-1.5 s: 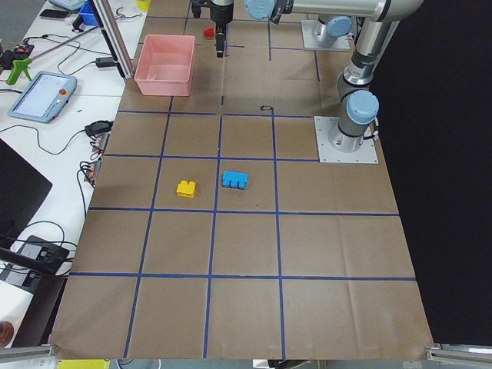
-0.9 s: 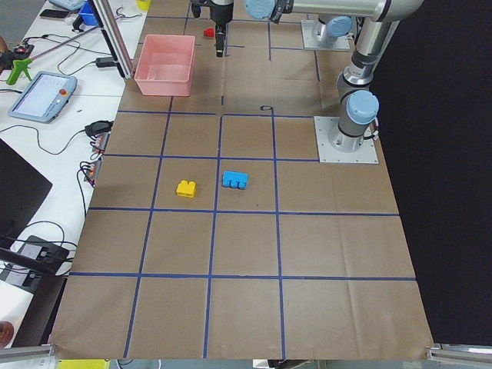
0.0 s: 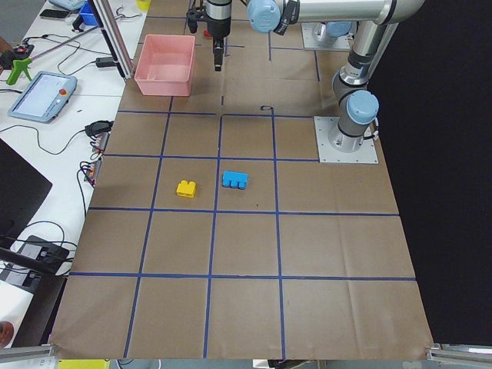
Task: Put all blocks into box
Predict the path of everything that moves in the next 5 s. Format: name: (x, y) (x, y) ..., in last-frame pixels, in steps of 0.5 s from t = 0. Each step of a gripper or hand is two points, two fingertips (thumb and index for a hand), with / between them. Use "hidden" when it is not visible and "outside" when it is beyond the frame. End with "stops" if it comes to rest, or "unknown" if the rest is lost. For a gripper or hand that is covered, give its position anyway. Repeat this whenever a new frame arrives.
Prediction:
blue block: (234, 180) (234, 180) (234, 180) (234, 180) (234, 180) (234, 180) (234, 180) (234, 180) (227, 170) (210, 147) (193, 123)
human hand: (11, 55)/(16, 52) (10, 55)/(15, 52) (10, 55)/(15, 52) outside outside outside outside outside (2, 48)/(5, 45) outside outside
robot's left gripper: (218, 71)/(218, 55) (220, 116)/(221, 97) (234, 150)/(236, 128) (234, 164)/(236, 143) (232, 177)/(234, 156) (230, 185)/(232, 165) (230, 189)/(233, 169) (230, 189)/(234, 171) (230, 187)/(233, 174) (215, 178)/(218, 165) (192, 144)/(194, 131)
robot's right gripper: outside (229, 1)/outside outside outside outside outside outside (247, 1)/outside (250, 1)/outside stops

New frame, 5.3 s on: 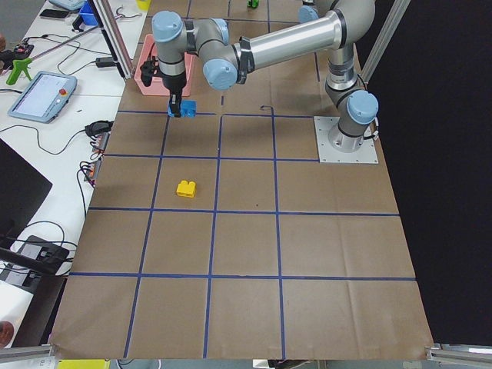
blue block: (182, 108) (177, 90) (171, 72) (167, 60) (168, 67) (169, 74) (169, 75) (169, 75) hidden (169, 75) (169, 75)
green block: (252, 3) hidden hidden hidden hidden hidden hidden hidden (169, 25) (173, 47) (172, 64)
robot's left gripper: (178, 116)/(180, 104) (163, 68)/(164, 57) (163, 59)/(163, 49) (165, 66)/(165, 56) (163, 67)/(163, 55) (156, 56)/(156, 41) (154, 71)/(154, 53) (160, 109)/(162, 90) (169, 151)/(172, 130) (176, 181)/(182, 160) (182, 192)/(188, 172)
robot's right gripper: (252, 5)/outside (252, 5)/outside (252, 2)/outside outside outside outside outside outside (171, 26)/(172, 19) (168, 35)/(170, 28) (165, 31)/(168, 21)

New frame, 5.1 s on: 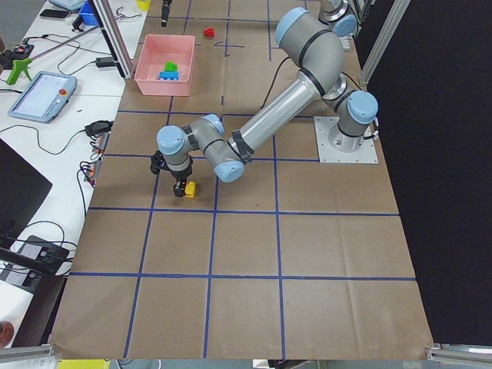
yellow block: (186, 189) (184, 187) (182, 186) (179, 184) (170, 146) (161, 104) (154, 68) (158, 61) (160, 74) hidden hidden
robot's left gripper: (184, 194)/(190, 174) (184, 198)/(190, 179) (185, 195)/(189, 182) (178, 191)/(183, 179) (162, 165)/(167, 153) (151, 116)/(154, 105) (154, 72)/(155, 62) (159, 66)/(158, 56) (162, 71)/(161, 61) (161, 66)/(160, 52) (164, 64)/(165, 49)
robot's right gripper: (165, 26)/(167, 16) outside (195, 5)/outside (205, 29)/(207, 18) (212, 36)/(214, 26) (213, 37)/(215, 28) (210, 37)/(211, 29) (210, 38)/(212, 30) (211, 38)/(212, 30) (211, 36)/(212, 31) (207, 25)/(207, 22)

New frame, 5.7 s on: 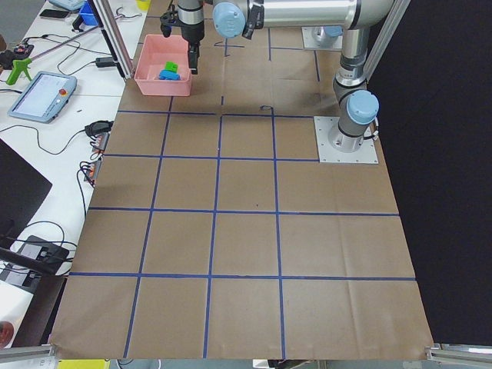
red block: hidden hidden hidden (175, 46) (184, 74) stops
human hand: outside outside outside outside outside outside outside outside outside (2, 54)/(7, 52) (17, 40)/(23, 37)
robot's left gripper: (193, 75)/(195, 58) (216, 66)/(217, 50) (223, 55)/(223, 40) stops
robot's right gripper: (201, 5)/(202, 1) (191, 20)/(193, 17) (175, 38)/(178, 34) (172, 40)/(176, 36) (170, 39)/(178, 30) (178, 22)/(183, 11) outside outside outside stops

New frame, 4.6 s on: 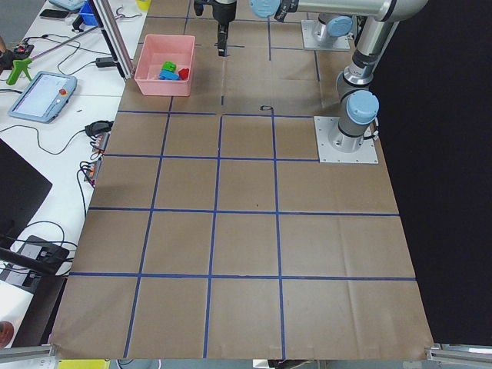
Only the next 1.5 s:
human hand: (2, 54)/(7, 52) (22, 35)/(28, 31) (38, 22)/(45, 17) (46, 25)/(54, 18)

